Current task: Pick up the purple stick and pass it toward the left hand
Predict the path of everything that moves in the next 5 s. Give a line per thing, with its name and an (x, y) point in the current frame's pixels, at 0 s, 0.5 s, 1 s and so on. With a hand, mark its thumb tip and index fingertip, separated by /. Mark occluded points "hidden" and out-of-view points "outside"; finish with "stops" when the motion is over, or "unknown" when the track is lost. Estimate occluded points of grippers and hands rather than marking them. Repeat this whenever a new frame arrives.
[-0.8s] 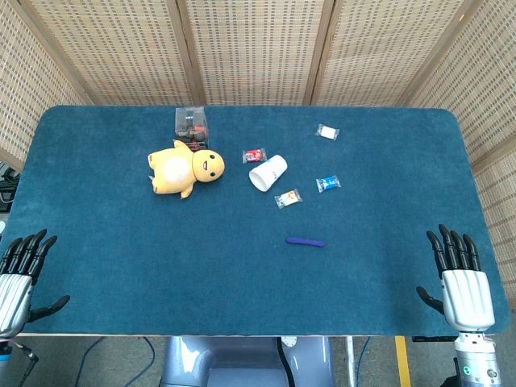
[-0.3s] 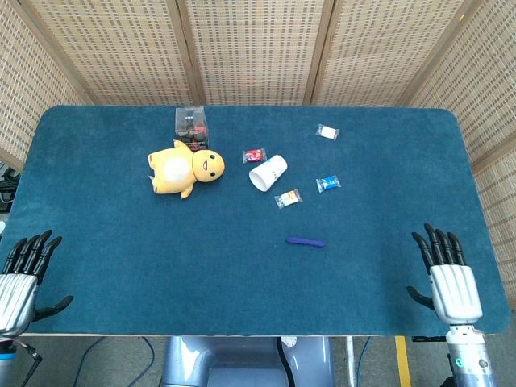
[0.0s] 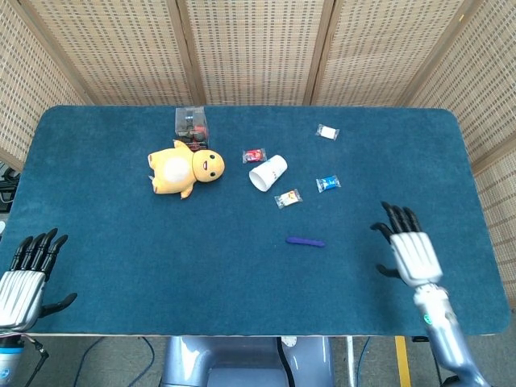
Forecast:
purple stick: (306, 242) (306, 242) (306, 242) (306, 242) (306, 242) (307, 244) (297, 238) (275, 227) (244, 217) (231, 220) (231, 223)
left robot hand: (76, 295)/(66, 236) (77, 289)/(69, 231) (78, 288)/(71, 231) (79, 288)/(71, 231) (78, 288)/(70, 231) (79, 288)/(72, 231) (85, 278)/(82, 221) (105, 260)/(112, 204) (154, 237)/(169, 194) (193, 231)/(207, 204) (206, 234)/(219, 213)
right robot hand: (377, 267)/(372, 227) (332, 239)/(331, 217) (318, 246)/(315, 227) (308, 249)/(306, 234) (307, 249)/(305, 237) (308, 247)/(306, 239) (297, 242)/(295, 234) (276, 232)/(273, 223) (244, 222)/(242, 213) (231, 225)/(229, 216) (231, 228)/(229, 219)

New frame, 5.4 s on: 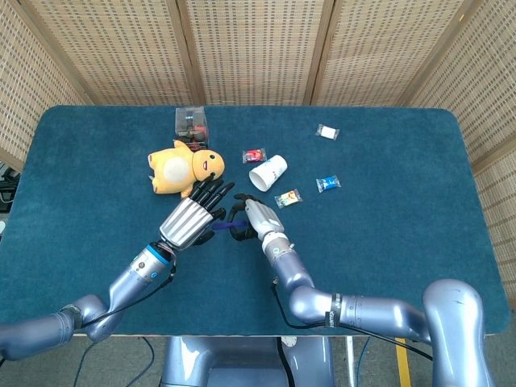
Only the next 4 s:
purple stick: (231, 225) (231, 225) (231, 226) (232, 227) (233, 227) (235, 226) (238, 224) (241, 219) (244, 213)
left robot hand: (213, 233)/(223, 214) (218, 231)/(226, 218) (222, 231)/(228, 221) (223, 232)/(227, 224) (224, 232)/(227, 225) (226, 231)/(228, 224) (226, 228)/(228, 222) (221, 220)/(222, 214) (214, 212)/(214, 206)
right robot hand: (231, 229)/(230, 221) (232, 229)/(231, 221) (231, 230)/(231, 222) (232, 231)/(231, 223) (233, 231)/(232, 223) (235, 230)/(235, 222) (240, 228)/(239, 220) (251, 225)/(250, 218) (262, 223)/(260, 216)

